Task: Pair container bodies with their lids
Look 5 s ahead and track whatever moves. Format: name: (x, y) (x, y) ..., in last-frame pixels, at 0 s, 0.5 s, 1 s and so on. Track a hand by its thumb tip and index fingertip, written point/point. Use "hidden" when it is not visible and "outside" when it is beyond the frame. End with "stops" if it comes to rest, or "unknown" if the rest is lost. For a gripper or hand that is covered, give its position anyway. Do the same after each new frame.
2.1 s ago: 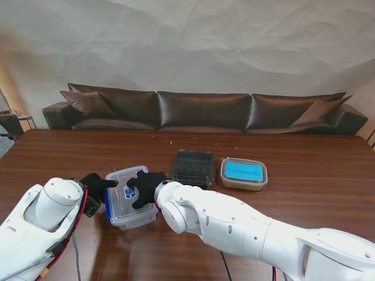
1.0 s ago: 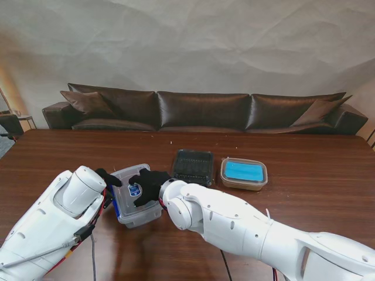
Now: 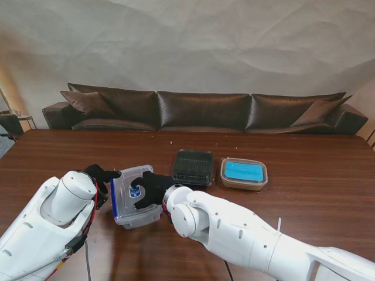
left hand: (120, 174)/(111, 179) (117, 172)/(110, 174) (115, 181)/(108, 182) (114, 190)/(107, 190) (117, 190)/(108, 191) (121, 190)/(110, 191) (123, 186)/(113, 187) (122, 182)/(114, 182) (120, 178)/(116, 172) (129, 174)/(129, 156) (135, 188)/(141, 164)
right hand: (135, 207)/(131, 185) (134, 198)/(134, 177) (146, 200)/(149, 184) (158, 203)/(164, 192) (156, 208)/(164, 198) (153, 211)/(161, 202) (149, 216)/(156, 207) (143, 221)/(148, 213) (142, 219)/(147, 212) (150, 207)/(158, 200) (157, 199)/(166, 192)

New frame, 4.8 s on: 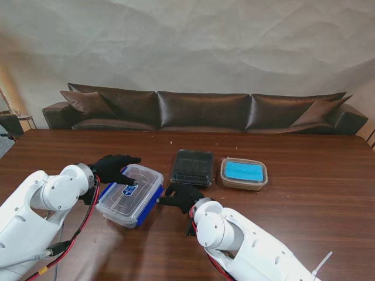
left hand: (136, 183)/(140, 160) (134, 197)/(142, 171) (134, 200)/(142, 174) (134, 200)/(142, 174) (136, 200)/(143, 174) (136, 200)/(143, 174) (137, 200)/(143, 174) (137, 200)/(143, 174) (136, 201)/(141, 175) stops
right hand: (158, 200)/(166, 194) (156, 198)/(166, 189) (151, 193)/(164, 184) (148, 191)/(162, 184) (149, 189)/(163, 184) (148, 191)/(162, 186) (146, 193)/(161, 188) (142, 196)/(159, 189) (138, 197)/(156, 188) (135, 198)/(154, 187) (135, 198)/(152, 186)

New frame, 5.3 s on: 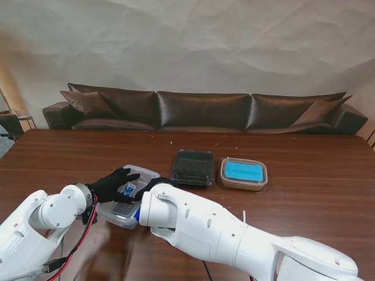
clear plastic container with blue latches: (128, 197) (127, 198) (125, 200) (123, 201) (123, 201) (124, 200) (124, 200) (121, 199) (121, 196) (125, 194) (127, 194)
left hand: (134, 201)/(139, 176) (134, 202)/(139, 176) (130, 200)/(134, 175) (123, 192)/(124, 172) (113, 193)/(109, 181) (114, 198)/(106, 189) (114, 202)/(105, 192) (109, 204)/(101, 195) (109, 206)/(100, 196) (112, 203)/(105, 194) (116, 197)/(108, 189)
right hand: (135, 198)/(151, 185) (135, 197)/(151, 185) (134, 193)/(152, 184) (139, 193)/(152, 185) (146, 203)/(156, 195) (144, 211)/(154, 201) (140, 215)/(151, 205) (138, 216)/(149, 206) (135, 217)/(147, 206) stops

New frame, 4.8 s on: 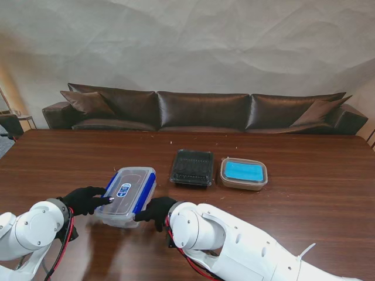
clear plastic container with blue latches: (125, 197) (131, 191) (132, 184) (135, 179) (137, 177) (140, 174) stops
left hand: (113, 200)/(106, 191) (120, 193)/(111, 186) (120, 186)/(114, 179) (125, 175)/(118, 169) (129, 168)/(123, 163) (133, 166)/(126, 159) (133, 167)/(126, 159) (124, 167)/(117, 156) (128, 172)/(122, 157) (145, 183)/(141, 164) (163, 203)/(160, 181)
right hand: (134, 218)/(146, 207) (135, 214)/(148, 203) (137, 206)/(151, 196) (141, 199)/(155, 189) (144, 193)/(158, 183) (147, 189)/(161, 180) (149, 188)/(162, 178) (151, 186)/(164, 177) (161, 184)/(173, 176) (175, 183)/(183, 176) (192, 194)/(194, 182)

